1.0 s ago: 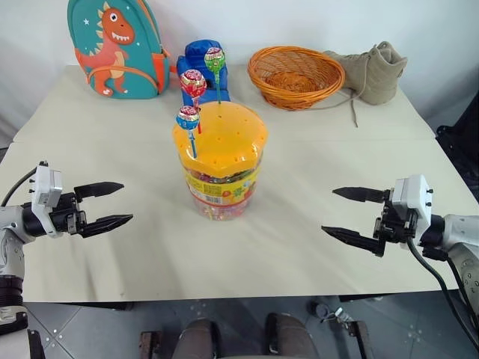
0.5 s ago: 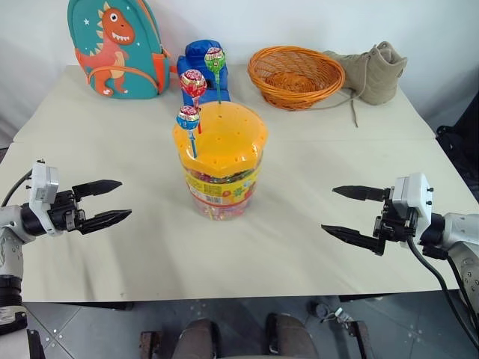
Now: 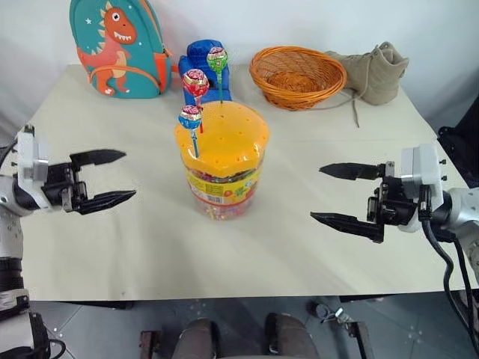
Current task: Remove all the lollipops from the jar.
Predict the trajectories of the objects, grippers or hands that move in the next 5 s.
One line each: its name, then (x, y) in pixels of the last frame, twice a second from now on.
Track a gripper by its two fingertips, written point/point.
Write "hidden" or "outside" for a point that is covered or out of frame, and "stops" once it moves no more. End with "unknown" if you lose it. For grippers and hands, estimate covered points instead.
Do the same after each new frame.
blue lollipop: (192, 125) (192, 124) (194, 123) (198, 115) (183, 86) (129, 113) (132, 191) (145, 195) (138, 196) stops
red lollipop: (196, 92) (196, 91) (200, 89) (206, 89) (205, 90) (201, 89) (206, 87) (206, 87) (204, 87) (207, 87) (206, 71)
green lollipop: (218, 68) (218, 67) (222, 66) (228, 65) (227, 64) (224, 65) (227, 64) (227, 64) (225, 64) (228, 63) (229, 61)
left gripper: (126, 154)/(136, 192) (160, 132)/(164, 177) (199, 130)/(206, 171) (211, 132)/(214, 150) (197, 110)/(200, 115) (143, 131)/(145, 134) (134, 200)/(138, 203) (125, 194)/(142, 204) (142, 97)/(153, 130) (220, 87)/(220, 129) (228, 83)/(228, 109)
right gripper: (319, 170)/(310, 214) (320, 160)/(311, 204) (325, 140)/(317, 190) (333, 138)/(326, 190) (342, 141)/(333, 191) (345, 148)/(337, 198) (338, 182)/(335, 228) (338, 180)/(334, 227) (348, 147)/(340, 197) (361, 142)/(347, 195) (363, 139)/(347, 193)

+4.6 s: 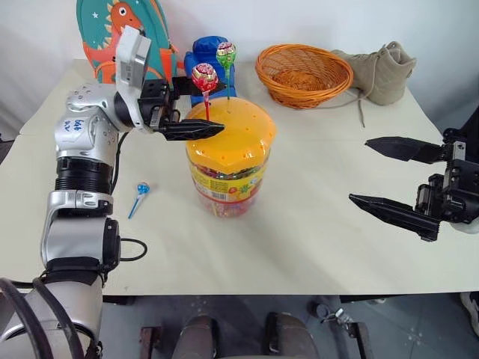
blue lollipop: (139, 196) (141, 195) (143, 194) (143, 194) (142, 194) (140, 196) (135, 197) (130, 199) (121, 204) (119, 205) (117, 207)
red lollipop: (205, 87) (206, 67) (194, 59) (130, 100) (109, 186) (125, 166) (123, 165) (117, 167) (105, 171) (103, 172) (101, 172)
green lollipop: (226, 63) (230, 60) (233, 59) (233, 60) (231, 59) (229, 58) (220, 58) (211, 57) (197, 58) (195, 49) (214, 21)
left gripper: (226, 86)/(225, 127) (229, 83)/(229, 104) (217, 86)/(218, 92) (147, 118)/(148, 121) (117, 197)/(120, 200) (109, 176)/(127, 188) (123, 120)/(131, 154) (131, 118)/(136, 163) (127, 117)/(136, 163) (101, 128)/(114, 170) (76, 157)/(85, 199)
right gripper: (364, 144)/(349, 196) (363, 137)/(346, 192) (361, 132)/(344, 188) (355, 131)/(340, 183) (347, 132)/(335, 182) (347, 134)/(335, 184) (329, 105)/(315, 149) (254, 74)/(243, 107) (206, 55)/(193, 80) (179, 46)/(173, 59) (198, 19)/(195, 25)

